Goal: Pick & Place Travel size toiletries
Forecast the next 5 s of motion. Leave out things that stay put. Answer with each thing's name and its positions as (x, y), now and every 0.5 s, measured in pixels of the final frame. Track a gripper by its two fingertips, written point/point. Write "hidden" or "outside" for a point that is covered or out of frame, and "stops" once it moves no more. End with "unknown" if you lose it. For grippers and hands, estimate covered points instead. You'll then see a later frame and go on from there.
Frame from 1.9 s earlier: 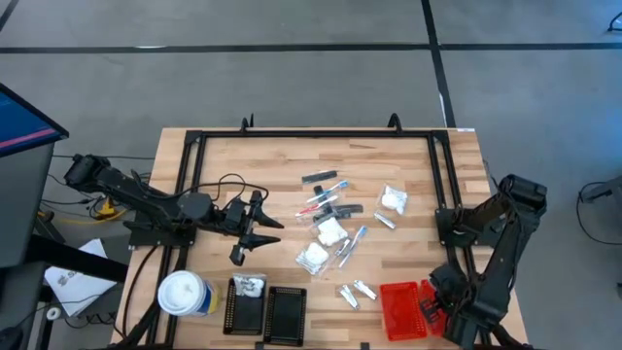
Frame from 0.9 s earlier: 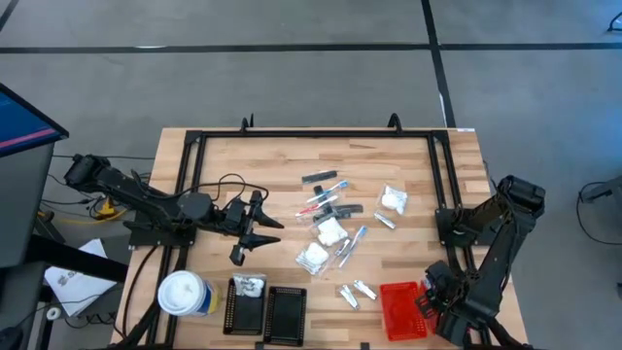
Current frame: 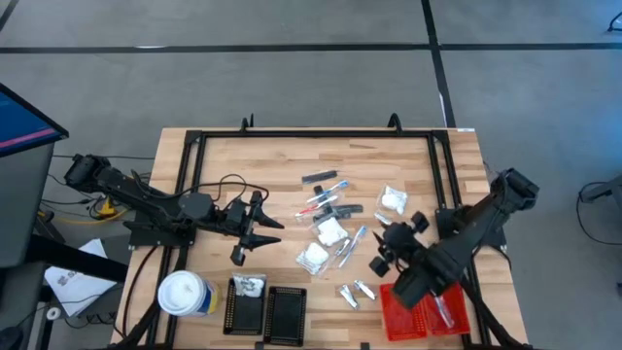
bag of cotton pads and swabs: (330, 231) (330, 231) (330, 231) (330, 231) (328, 231) (320, 234) (311, 241) hidden hidden (293, 215) hidden
robot's left gripper: (285, 228)/(282, 240) (285, 228)/(282, 240) (296, 201)/(297, 209) (317, 199)/(317, 199) (331, 215)/(331, 215) (313, 226)/(313, 226) (321, 243)/(321, 243) (303, 229)/(303, 229) (314, 219)/(314, 219) (309, 208)/(309, 208) (310, 230)/(310, 230)
robot's right gripper: (373, 231)/(379, 224) (350, 255)/(350, 254) (336, 225)/(336, 225) (334, 212)/(334, 212) (346, 220)/(346, 220) (346, 222)/(346, 222) (343, 214)/(343, 214) stops

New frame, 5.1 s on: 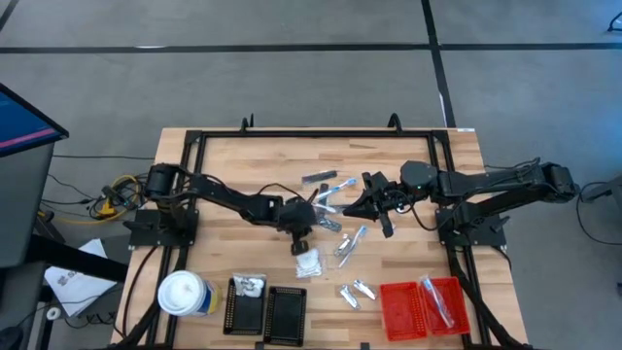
robot's left gripper: (313, 228)/(313, 228) (311, 213)/(311, 213) (311, 223)/(311, 223) (314, 233)/(314, 233) stops
robot's right gripper: (343, 213)/(343, 213) (343, 213)/(343, 213) (340, 222)/(340, 222) (330, 230)/(330, 230) (332, 235)/(332, 235) (331, 231)/(331, 227) (330, 233)/(329, 224) (329, 236)/(329, 227) (325, 239)/(326, 224) (330, 237)/(331, 222) (333, 237)/(334, 222)

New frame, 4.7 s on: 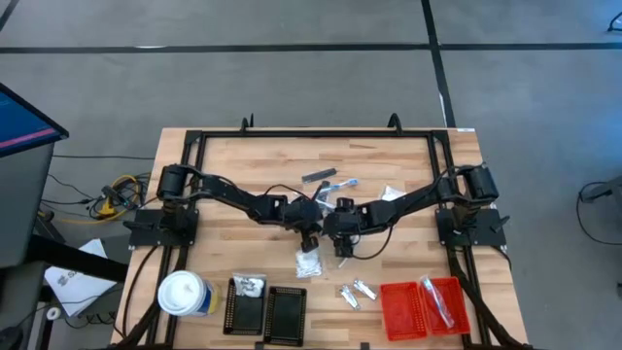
wrapped dark comb: hidden hidden hidden hidden hidden (353, 236) hidden hidden hidden hidden (400, 310)
robot's left gripper: (315, 230)/(315, 230) (313, 230)/(313, 230) (311, 228)/(311, 228) (311, 230)/(311, 230) (313, 227)/(313, 227) (293, 208)/(293, 208) stops
robot's right gripper: (332, 237)/(333, 222) (333, 237)/(334, 222) (333, 234)/(334, 219) (335, 231)/(336, 223) (332, 223)/(332, 222) (368, 245)/(368, 245) (414, 310)/(414, 310) (406, 307)/(406, 307) (401, 309)/(406, 304) (389, 301)/(398, 288) (360, 258)/(368, 245)

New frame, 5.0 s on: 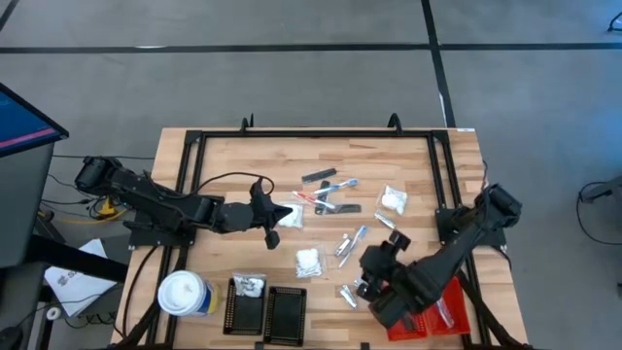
robot's left gripper: (293, 210)/(293, 210) (293, 209)/(293, 209) (293, 209)/(293, 209) (292, 209)/(292, 209) (296, 209)/(296, 209) (296, 217)/(296, 217) (279, 230)/(279, 230) stops
robot's right gripper: (360, 258)/(368, 245) (345, 262)/(350, 251) (335, 261)/(337, 255) (331, 265)/(331, 264) (344, 258)/(344, 258) (345, 260)/(345, 259) (341, 258)/(341, 257) (340, 253)/(340, 252) (347, 250)/(347, 250) (362, 236)/(362, 236) (382, 230)/(382, 230)

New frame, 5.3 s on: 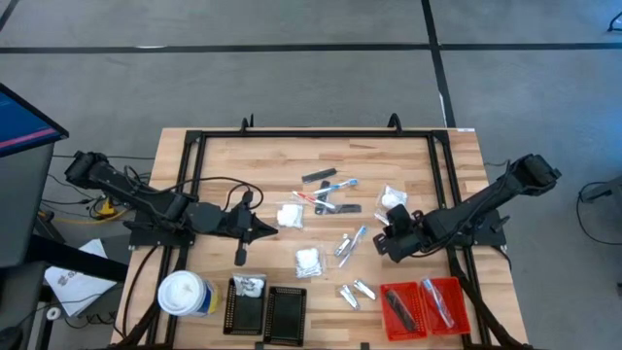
small toothpaste tube: (385, 221) (385, 221) (385, 221) (384, 220) (375, 220) (346, 230) (330, 230) (321, 230) (314, 234) (308, 237) (305, 239)
robot's left gripper: (278, 231)/(278, 232) (284, 228)/(284, 228) (285, 227)/(285, 227) (285, 227)/(285, 227) (285, 227)/(285, 227) (289, 229)/(289, 229) (306, 229)/(306, 239) (310, 220)/(310, 241) (311, 228)/(308, 249) (310, 233)/(305, 254) (309, 237)/(306, 249)
robot's right gripper: (384, 228)/(386, 227) (386, 226)/(396, 220) (387, 228)/(396, 223) (388, 226)/(394, 223) (379, 228)/(382, 225) (347, 238)/(348, 235) (333, 238)/(334, 235) (320, 241)/(321, 238) (309, 249)/(310, 246) stops

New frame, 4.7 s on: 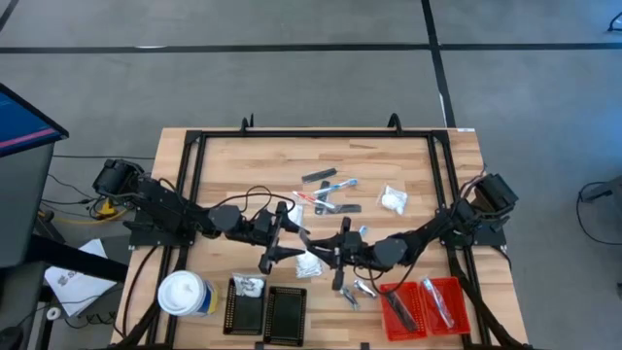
small toothpaste tube: (305, 238) (305, 240) (301, 245) (295, 252) (286, 282) (280, 302) hidden (288, 309) stops
robot's left gripper: (310, 235)/(306, 252) (309, 239)/(307, 247) (308, 245)/(307, 249) (300, 247)/(299, 250) (285, 286)/(285, 287) (282, 294)/(282, 296) (283, 304)/(284, 306) (283, 300)/(285, 308) (285, 299)/(287, 309) (288, 269)/(288, 280) (291, 236)/(292, 248)
robot's right gripper: (308, 245)/(309, 242) (307, 245)/(308, 241) (307, 249)/(308, 242) (315, 265)/(316, 248) (316, 265)/(317, 249) (316, 265)/(317, 251) (315, 263)/(317, 250) (315, 263)/(317, 250) (315, 263)/(317, 250) (316, 264)/(318, 252) (319, 272)/(320, 261)

